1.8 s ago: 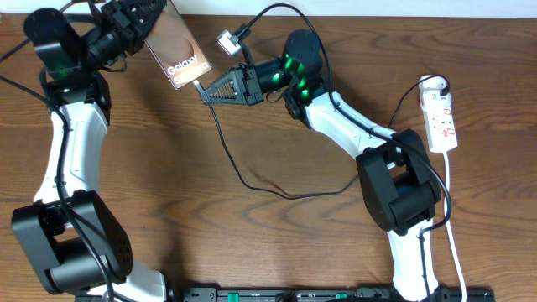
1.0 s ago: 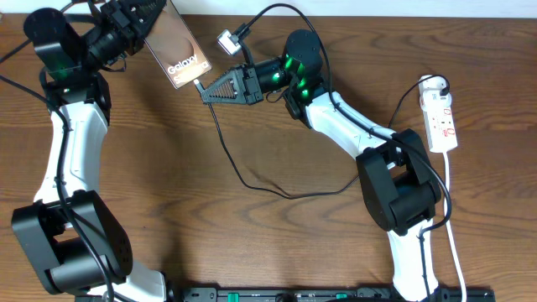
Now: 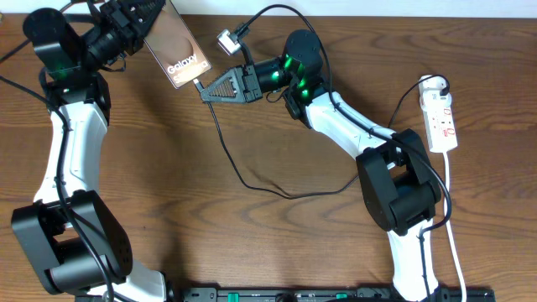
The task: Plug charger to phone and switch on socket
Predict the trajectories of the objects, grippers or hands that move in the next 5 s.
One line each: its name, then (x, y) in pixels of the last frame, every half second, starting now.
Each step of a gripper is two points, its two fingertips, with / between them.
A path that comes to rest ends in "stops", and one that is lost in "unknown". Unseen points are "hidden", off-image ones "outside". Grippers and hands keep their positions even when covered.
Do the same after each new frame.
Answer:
Galaxy smartphone: (173, 44) (174, 46) (175, 46) (178, 47) (176, 49) (160, 64) (172, 102) (191, 125) (202, 135) (202, 138) (202, 139)
black charger cable: (319, 195) (319, 195) (319, 195) (320, 194) (319, 193) (312, 191) (323, 203) (338, 213) (347, 218) stops
robot's left gripper: (165, 0)/outside (165, 1)/(166, 0) (168, 3)/(168, 2) (174, 4)/(175, 3) (172, 5)/(172, 4) (156, 31)/(156, 30) (168, 83)/(169, 82) (195, 97)/(197, 97) (204, 117)/(205, 116) stops
robot's right gripper: (204, 95)/(204, 95) (203, 95)/(203, 95) (203, 93)/(203, 93) (203, 92)/(203, 92) (204, 82)/(203, 84) (207, 79)/(210, 85) (217, 90)/(234, 99) (233, 86)/(262, 89) (239, 84)/(272, 85) stops

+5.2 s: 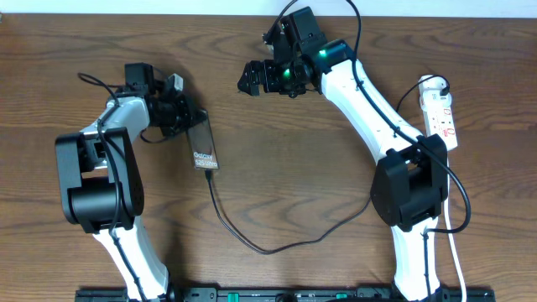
robot's left gripper: (202, 119)/(203, 119) (203, 121)/(205, 120) (201, 122)/(209, 117) (199, 124)/(208, 119) (192, 127)/(203, 121) (189, 128)/(199, 122) (185, 128)/(199, 121) (180, 127)/(203, 115) (182, 105)/(207, 93) (171, 65)/(202, 63) (172, 71)/(203, 69)
robot's right gripper: (240, 86)/(273, 86) (240, 86)/(273, 86) (240, 86)/(273, 86) (240, 86)/(273, 86) (240, 86)/(273, 86) (240, 86)/(273, 87) (240, 86)/(273, 87) (241, 86)/(273, 87) (244, 89)/(278, 90) (299, 61)/(340, 67) (471, 55)/(510, 87)

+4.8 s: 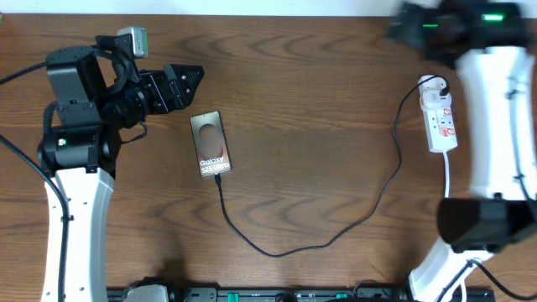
robot's right gripper: (408, 30)/(449, 54) (506, 67)/outside (452, 94)/(486, 106) (430, 95)/(462, 102) (417, 101)/(448, 108) stops

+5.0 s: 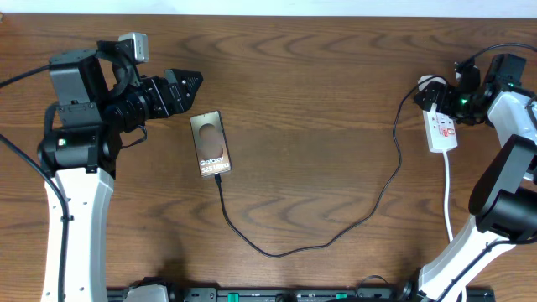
robot's left gripper: (170, 78)/(202, 75) (170, 78)/(202, 75) (170, 79)/(202, 75) (170, 79)/(202, 75) (170, 79)/(202, 75) (170, 79)/(202, 75) (165, 94)/(198, 88) (145, 123)/(194, 137) (149, 159)/(195, 171) (159, 168)/(200, 179) (156, 168)/(198, 178)
robot's right gripper: (416, 98)/(446, 109) (416, 99)/(446, 109) (414, 100)/(444, 111) (418, 115)/(451, 130) (451, 107)/(493, 125) (455, 103)/(498, 122) stops

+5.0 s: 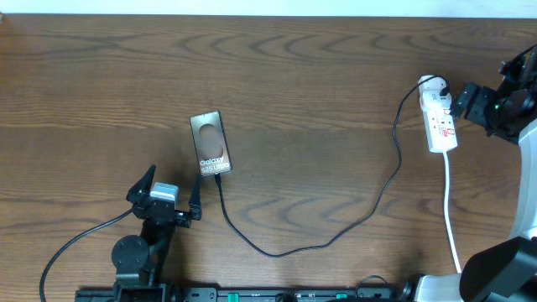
robot's right gripper: (454, 103)/(497, 122) (454, 103)/(497, 122) (454, 103)/(497, 122) (456, 69)/(504, 82) (413, 133)/(459, 139) (399, 173)/(441, 179) (407, 168)/(453, 174) stops

